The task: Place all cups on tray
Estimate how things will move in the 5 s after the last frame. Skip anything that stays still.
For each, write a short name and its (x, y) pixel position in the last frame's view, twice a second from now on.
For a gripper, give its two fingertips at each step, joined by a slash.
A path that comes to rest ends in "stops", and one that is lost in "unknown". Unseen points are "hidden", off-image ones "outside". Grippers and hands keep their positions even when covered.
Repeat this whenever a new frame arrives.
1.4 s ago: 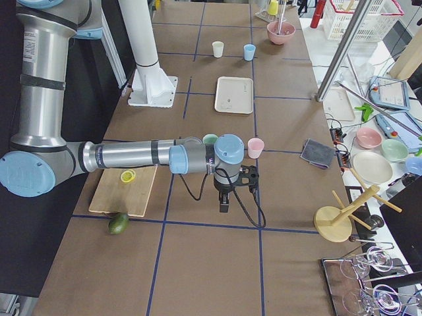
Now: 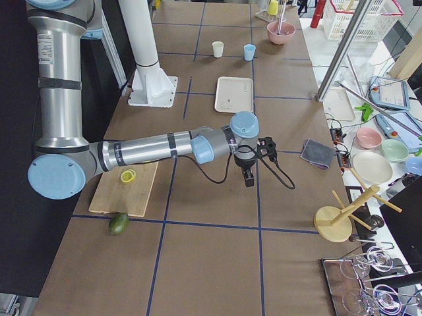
pink cup: hidden hidden hidden (255, 147) (255, 147) (254, 131) (252, 116) (249, 111) (246, 105) hidden hidden
robot's left gripper: outside outside outside outside outside outside outside outside outside outside outside/(239, 5)
robot's right gripper: (243, 164)/(248, 184) (261, 149)/(268, 166) (265, 138)/(270, 154) (260, 143)/(265, 159) (257, 147)/(261, 161) (257, 145)/(257, 147) (252, 116)/(252, 117) (247, 103)/(247, 103) (245, 105)/(245, 105) (248, 102)/(247, 108) (260, 109)/(261, 123)

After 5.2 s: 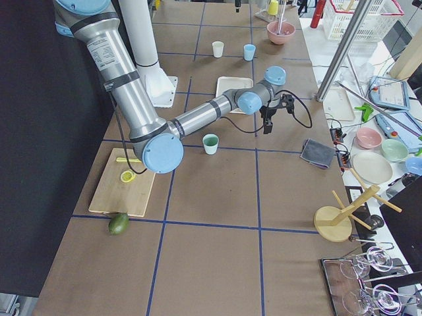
cream cup: (218, 49) (218, 49) (218, 49) (218, 49) (218, 48) (219, 48) (221, 56) (224, 66) (227, 76) stops
robot's left gripper: (239, 5)/(238, 11) (231, 23)/(232, 28) (223, 34)/(224, 40) (218, 39)/(219, 45) (217, 42)/(218, 45) (219, 43)/(219, 43) (222, 53)/(222, 53) (223, 66)/(223, 66) (225, 71)/(225, 71) (224, 64)/(226, 67) (224, 40)/(227, 47)
robot's right gripper: (263, 117)/(265, 132) (259, 146)/(266, 162) (256, 151)/(263, 168) (256, 151)/(263, 168) (256, 150)/(264, 167) (257, 150)/(264, 166) (256, 150)/(264, 167) (256, 151)/(263, 167) (255, 152)/(262, 168) (254, 151)/(260, 168) (236, 148)/(240, 165)

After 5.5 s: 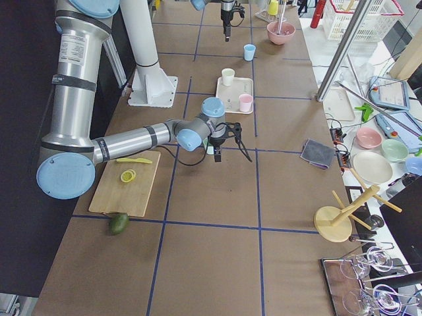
green cup: (210, 144) (210, 144) (212, 141) (216, 130) (219, 114) (222, 108) (224, 102) stops
robot's left gripper: (225, 33)/(227, 40) (225, 33)/(227, 40) (225, 33)/(227, 41) (225, 34)/(227, 41) (225, 34)/(227, 41) (225, 34)/(227, 41) (225, 34)/(227, 41) (226, 34)/(227, 41) (232, 31)/(233, 38) (242, 35)/(244, 42) (247, 40)/(249, 45)
robot's right gripper: (219, 144)/(220, 161) (212, 142)/(213, 157) (210, 146)/(210, 152) (216, 135)/(216, 136) (220, 107)/(220, 108) (224, 98)/(224, 99) (224, 101)/(223, 102) (232, 94)/(228, 104) (243, 103)/(242, 116) (245, 115)/(247, 129) (245, 116)/(247, 131)

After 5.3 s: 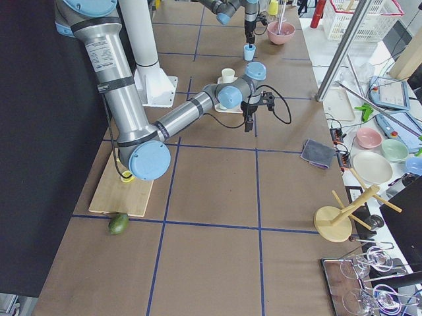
light blue cup: (249, 52) (250, 52) (251, 55) (248, 65) (247, 72) (246, 77) stops
robot's left gripper: (248, 41)/(251, 46) (249, 45)/(249, 47) (251, 47)/(251, 47) (248, 60)/(248, 61) (245, 71)/(245, 71) (243, 68)/(247, 71) (244, 44)/(247, 51) (249, 16)/(248, 23) outside/(246, 2) outside outside
robot's right gripper: (245, 117)/(247, 131) (245, 117)/(247, 131) (245, 117)/(247, 131) (244, 118)/(246, 132) (244, 119)/(245, 133) (244, 118)/(246, 133) (242, 122)/(245, 137) (241, 146)/(246, 162) (227, 180)/(234, 200) (220, 187)/(223, 209) (221, 185)/(223, 207)

